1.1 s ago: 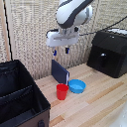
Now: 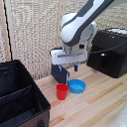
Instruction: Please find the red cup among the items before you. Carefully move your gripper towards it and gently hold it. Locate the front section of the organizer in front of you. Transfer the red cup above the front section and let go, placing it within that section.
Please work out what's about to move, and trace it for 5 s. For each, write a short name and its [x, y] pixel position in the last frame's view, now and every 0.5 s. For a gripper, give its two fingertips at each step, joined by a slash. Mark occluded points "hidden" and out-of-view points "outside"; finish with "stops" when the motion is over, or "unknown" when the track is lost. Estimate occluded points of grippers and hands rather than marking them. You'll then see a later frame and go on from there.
red cup: [62, 92] [62, 92] [62, 92] [62, 92] [62, 94] [63, 81] [62, 67] [54, 57] [43, 58] [31, 71] [19, 93]
gripper: [76, 70]/[64, 72] [76, 78]/[63, 80] [75, 87]/[63, 88] [75, 94]/[64, 95] [70, 94]/[68, 94] [70, 80]/[70, 80] [69, 66]/[69, 66] [62, 57]/[62, 57] [52, 55]/[51, 55] [39, 70]/[38, 70] [28, 91]/[27, 91]

